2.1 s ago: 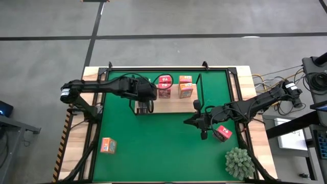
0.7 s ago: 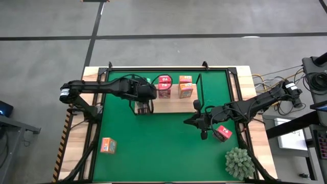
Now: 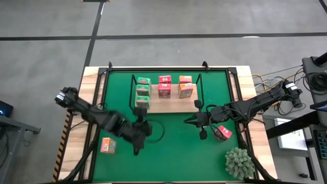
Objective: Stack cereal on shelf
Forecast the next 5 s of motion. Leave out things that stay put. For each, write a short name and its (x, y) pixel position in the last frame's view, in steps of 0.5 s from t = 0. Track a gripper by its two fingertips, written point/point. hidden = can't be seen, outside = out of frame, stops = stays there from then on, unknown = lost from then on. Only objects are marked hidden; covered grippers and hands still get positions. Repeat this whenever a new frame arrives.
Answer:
pink cereal box: (223, 133) (223, 133) (223, 133) (223, 133) (223, 133) (223, 133) (220, 133) (206, 131) (192, 121) (178, 110) (167, 102)
robot's left gripper: (153, 125)/(153, 125) (147, 141)/(147, 141) (147, 138)/(147, 138) (144, 135)/(144, 135) (144, 134)/(144, 134) (145, 135)/(145, 135) (145, 136)/(145, 136) (147, 137)/(147, 137) (147, 137)/(147, 137) (145, 130)/(145, 130) (138, 124)/(138, 124)
robot's right gripper: (183, 122)/(183, 122) (190, 140)/(190, 140) (198, 140)/(198, 140) (221, 130)/(222, 129) (222, 135)/(227, 127) (220, 135)/(225, 128) (220, 134)/(223, 130) (209, 134)/(210, 130) (192, 126)/(193, 122) (179, 113)/(180, 108) (169, 104)/(169, 99)

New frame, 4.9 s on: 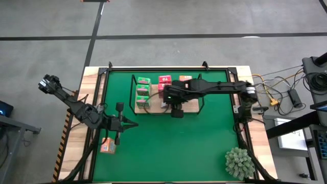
robot's right gripper: (171, 105)/(171, 100) (165, 105)/(164, 99) (164, 104)/(164, 96) (165, 104)/(165, 96) stops

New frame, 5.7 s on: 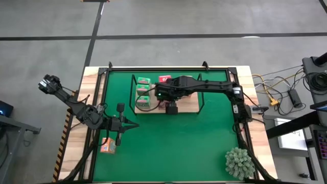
orange cereal box: (108, 146) (108, 146) (108, 146) hidden hidden hidden (108, 146) (109, 146) (110, 145) (141, 139) (170, 104)
robot's left gripper: (139, 125)/(139, 125) (139, 125)/(139, 125) (137, 129)/(137, 129) (118, 148)/(118, 148) (103, 141)/(109, 144) (103, 141)/(112, 145) (103, 144)/(113, 148) (103, 142)/(112, 146) (106, 145)/(112, 147) (131, 137)/(134, 142) (161, 105)/(163, 111)
robot's right gripper: (167, 103)/(168, 95) (170, 108)/(171, 101) (175, 127)/(174, 121) (173, 131)/(172, 124) (179, 131)/(177, 125) (179, 131)/(177, 125) (179, 131)/(177, 125) (179, 131)/(178, 125) (180, 131)/(178, 126) (191, 137)/(189, 131) (199, 147)/(196, 141)

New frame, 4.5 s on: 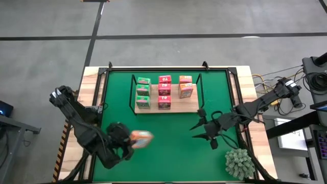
orange cereal box: (141, 139) (170, 104) (182, 102) (187, 102) stops
robot's left gripper: (131, 137)/(134, 142) (161, 105)/(163, 111) (176, 98)/(178, 104) (182, 100)/(184, 106) (183, 100)/(185, 106) (184, 99)/(186, 105) (183, 97)/(186, 104) (177, 107)/(180, 116) (156, 131)/(158, 139) (144, 127)/(146, 133) (141, 138)/(140, 141)
robot's right gripper: (191, 137)/(189, 131) (199, 147)/(196, 141) (200, 147)/(197, 142) (200, 147)/(197, 142) (200, 147)/(197, 142) (200, 147)/(197, 142) (200, 147)/(197, 141) (199, 146)/(196, 141) (187, 135)/(186, 129) (184, 111)/(184, 109) (186, 102)/(186, 102)

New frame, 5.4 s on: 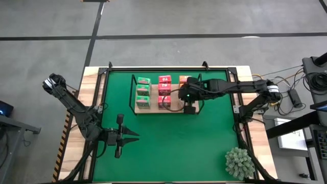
robot's right gripper: (183, 97)/(183, 97) (180, 100)/(180, 100) (181, 95)/(181, 95) (177, 100)/(177, 100) (183, 103)/(183, 97) (186, 100)/(186, 91) (185, 100)/(186, 93) (184, 99)/(185, 93) (184, 90)/(185, 84) (188, 83)/(188, 83) (189, 84)/(189, 84)

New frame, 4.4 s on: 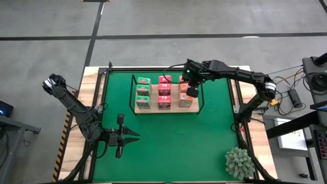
robot's right gripper: (189, 82)/(189, 82) (189, 84)/(189, 84) (188, 86)/(188, 86) (189, 86)/(189, 86) (183, 84)/(183, 84) (180, 88)/(180, 88) (180, 88)/(181, 88) (180, 88)/(180, 88) (181, 99)/(181, 99) stops

